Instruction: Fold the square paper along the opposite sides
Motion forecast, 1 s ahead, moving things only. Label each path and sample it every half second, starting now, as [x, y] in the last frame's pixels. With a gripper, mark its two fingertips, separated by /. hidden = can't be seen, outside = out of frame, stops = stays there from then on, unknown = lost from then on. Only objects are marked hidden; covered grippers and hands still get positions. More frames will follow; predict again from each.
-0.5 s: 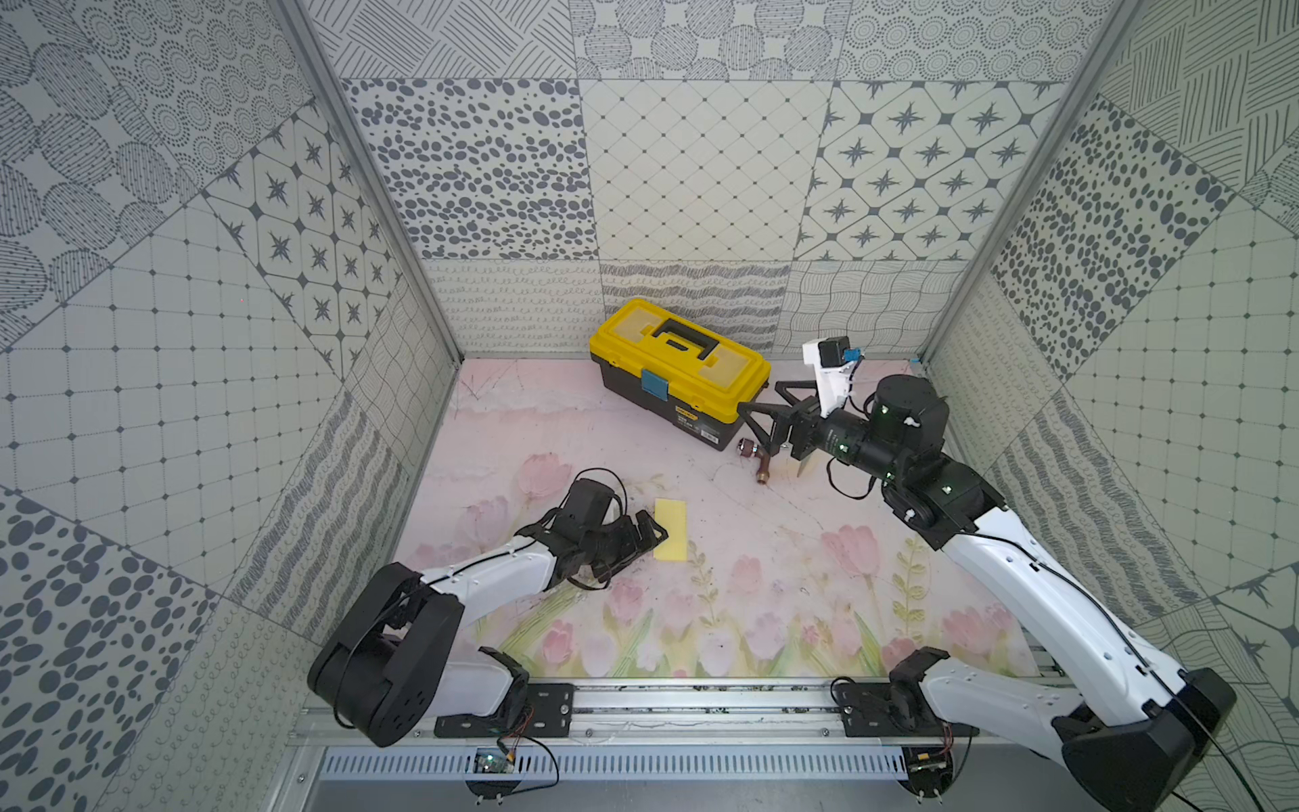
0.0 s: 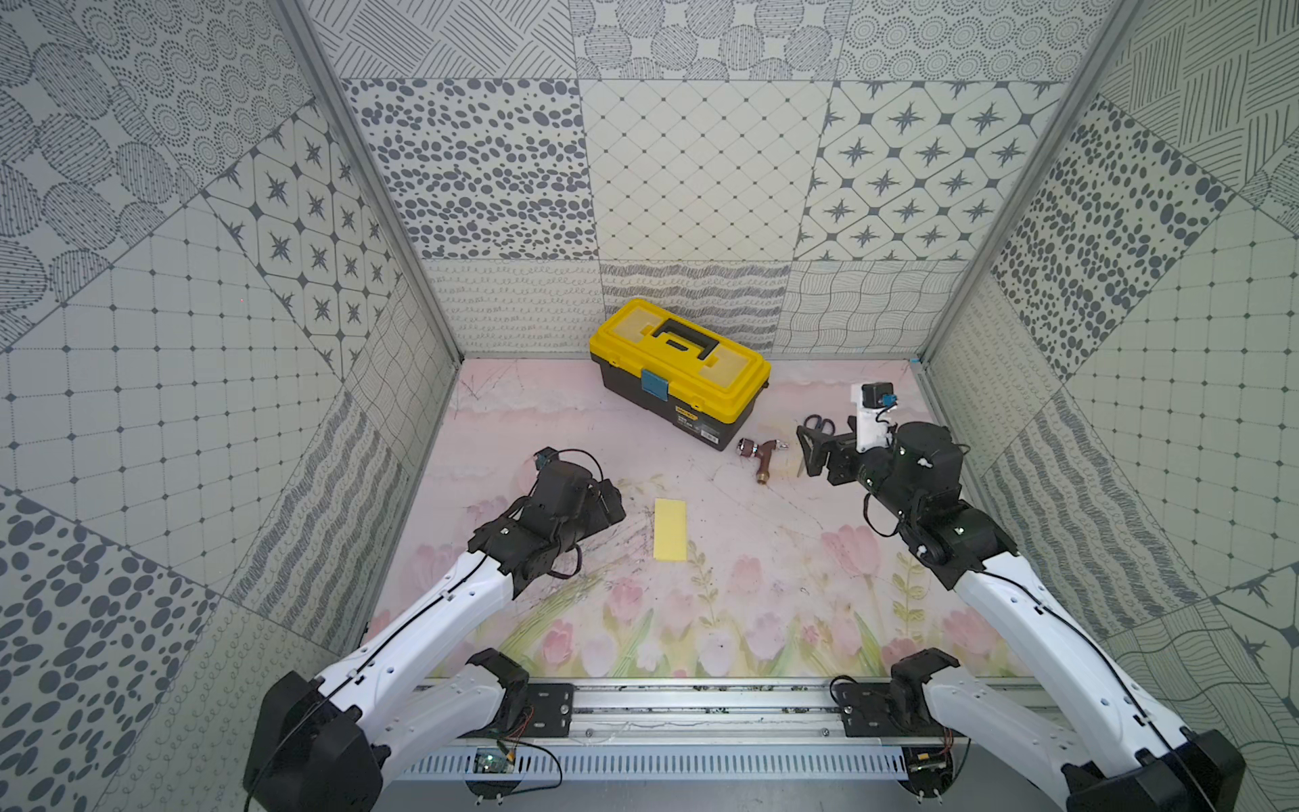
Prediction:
robot's left gripper: [572, 515]/[617, 495] [514, 477]/[563, 469] [519, 484]/[565, 481]
robot's right gripper: [801, 428]/[850, 420] [837, 472]/[886, 473] [842, 458]/[889, 464]

